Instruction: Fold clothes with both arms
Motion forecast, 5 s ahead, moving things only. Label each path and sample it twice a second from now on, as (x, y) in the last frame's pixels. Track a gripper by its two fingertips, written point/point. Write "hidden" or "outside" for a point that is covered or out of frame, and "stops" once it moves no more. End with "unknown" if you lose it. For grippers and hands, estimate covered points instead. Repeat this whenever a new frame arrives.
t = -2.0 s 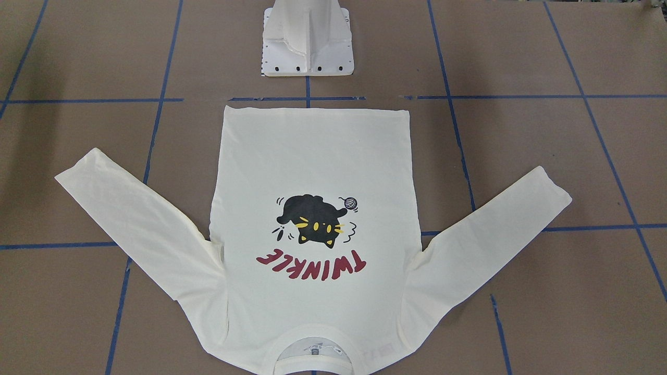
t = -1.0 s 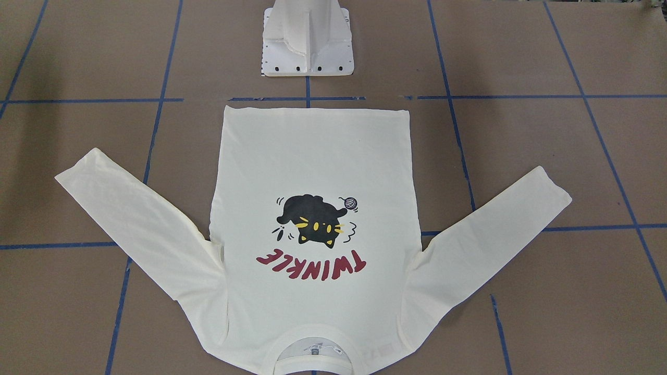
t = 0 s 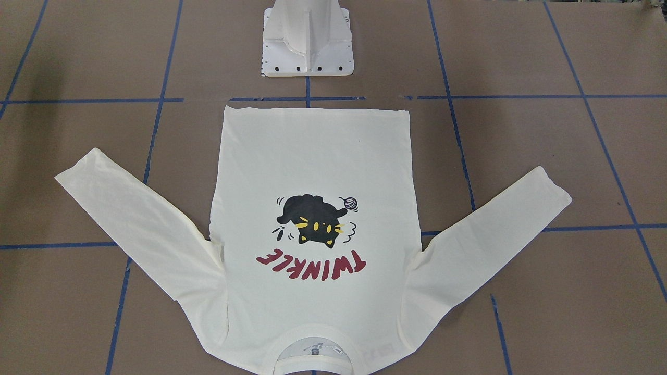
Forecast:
white long-sleeve cat-print shirt: (312, 248) (312, 248) (312, 248) (312, 248) (312, 248) (312, 248) (313, 248) (313, 248) (320, 248) (328, 247) (333, 247)
robot's right gripper: outside (28, 148)/outside (62, 161)/(30, 169) (72, 171)/(44, 177) (76, 172)/(51, 177) (75, 173)/(54, 177) (69, 175)/(69, 175) (80, 166)/(79, 166) (150, 181)/(149, 181) (260, 207)/(260, 207) (363, 233)/(363, 233)

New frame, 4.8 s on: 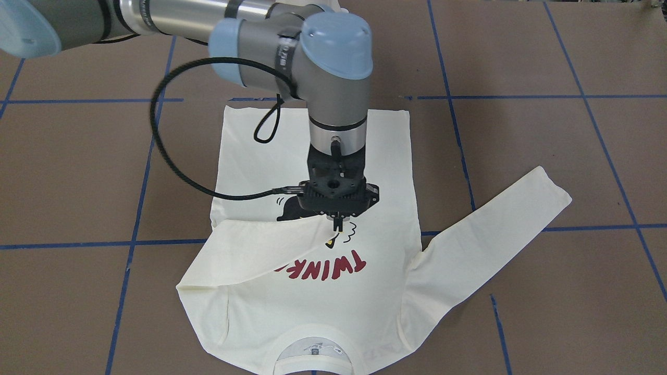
robot's left gripper: outside outside outside outside/(643, 136) (561, 168)/(523, 147) (540, 169)/(504, 155) (560, 171)/(526, 156) (550, 175)/(532, 166) (550, 177)/(532, 167) (549, 177)/(533, 169) (547, 181)/(547, 181)
robot's right gripper: (332, 225)/(332, 225) (388, 235)/(386, 234) (420, 237)/(381, 231) (372, 249)/(322, 241) (266, 251)/(215, 250) (140, 213)/(88, 222) (71, 178)/(18, 191) (63, 173)/(11, 186) stops

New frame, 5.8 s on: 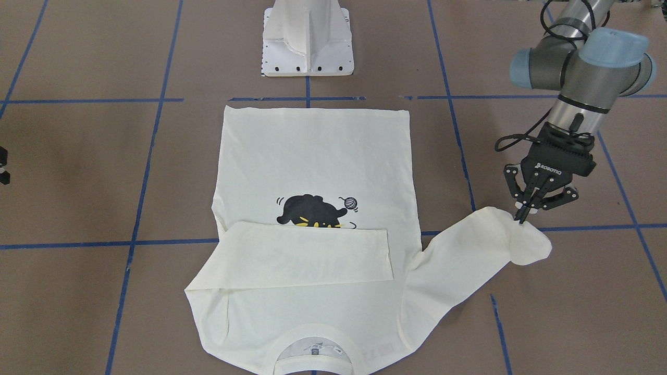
white long-sleeve cat-print shirt: (330, 248) (323, 247) (316, 246) stops
robot's left gripper: (519, 221)/(519, 221) (426, 231)/(426, 231) (305, 221)/(305, 221) (259, 222)/(258, 222) (245, 208)/(211, 201) (280, 187)/(238, 170) (379, 185)/(338, 165) (439, 186)/(398, 161) (471, 189)/(431, 161) stops
robot's right gripper: (9, 180)/outside outside outside outside outside outside (106, 188)/(55, 201) (240, 222)/(194, 227) (297, 241)/(254, 240) (298, 243)/(262, 241) (290, 241)/(268, 241)

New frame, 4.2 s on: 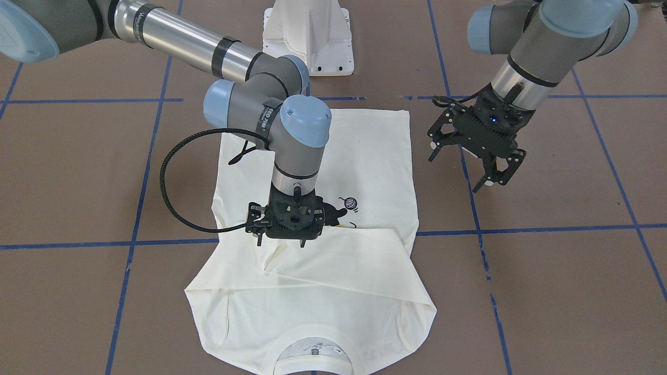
robot's left gripper: (473, 189)/(433, 161) (475, 191)/(435, 163) (475, 191)/(435, 164) (475, 191)/(435, 164) (472, 188)/(432, 162) (471, 186)/(430, 160) (470, 184)/(429, 158) (455, 176)/(414, 155) (427, 153)/(390, 139) (421, 129)/(392, 124) (415, 118)/(392, 117)
robot's right gripper: (300, 244)/(260, 242) (294, 241)/(267, 240) (284, 242)/(271, 242) (276, 242)/(275, 242) (261, 243)/(261, 243) (218, 258)/(218, 258) (216, 263)/(206, 265) (250, 234)/(209, 236) (245, 143)/(210, 142) (245, 102)/(215, 98) (243, 101)/(213, 97)

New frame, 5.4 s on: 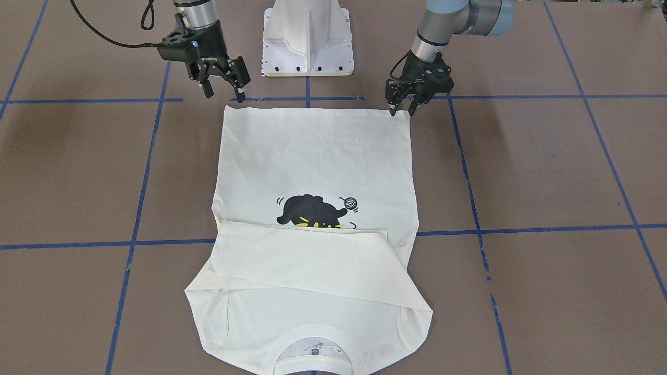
white long-sleeve cat-print shirt: (312, 246) (312, 246) (312, 246) (312, 246) (312, 246) (312, 246) (312, 246) (312, 246) (310, 227) (309, 206) (308, 191)
robot's left gripper: (409, 115)/(392, 116) (410, 115)/(393, 116) (411, 116)/(394, 116) (402, 116)/(401, 116) (400, 115)/(400, 115) (397, 113)/(396, 113) (396, 111)/(395, 111) (396, 110)/(396, 110) (395, 109)/(395, 109) (388, 86)/(387, 86) (390, 21)/(389, 21)
robot's right gripper: (241, 102)/(212, 97) (241, 102)/(212, 97) (241, 102)/(212, 98) (241, 102)/(212, 98) (241, 103)/(213, 98) (237, 108)/(216, 103) (232, 111)/(215, 106) (232, 110)/(220, 107) (227, 108)/(227, 108) (220, 90)/(220, 90) (207, 25)/(207, 25)

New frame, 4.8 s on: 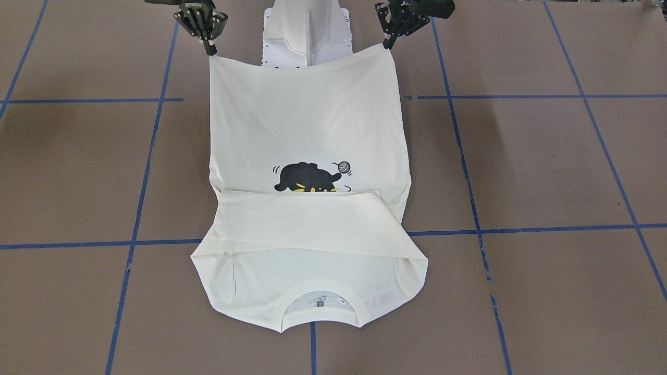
white long-sleeve cat-print shirt: (308, 195) (308, 185) (308, 175) (308, 182) (309, 194) (310, 206) stops
robot's left gripper: (387, 47)/(386, 47) (393, 15)/(392, 15) (404, 57)/(403, 57) (419, 129)/(418, 129) (415, 200)/(415, 200) (411, 230)/(410, 230) (421, 229)/(401, 226) (436, 192)/(400, 182) (420, 160)/(389, 153) (415, 154)/(389, 148) (411, 153)/(390, 148)
robot's right gripper: (213, 52)/(212, 52) (199, 19)/(199, 19) (189, 58)/(189, 58) (186, 133)/(186, 133) (196, 198)/(196, 197) (201, 221)/(201, 221) (211, 220)/(194, 214) (221, 198)/(182, 196) (219, 187)/(181, 190) stops

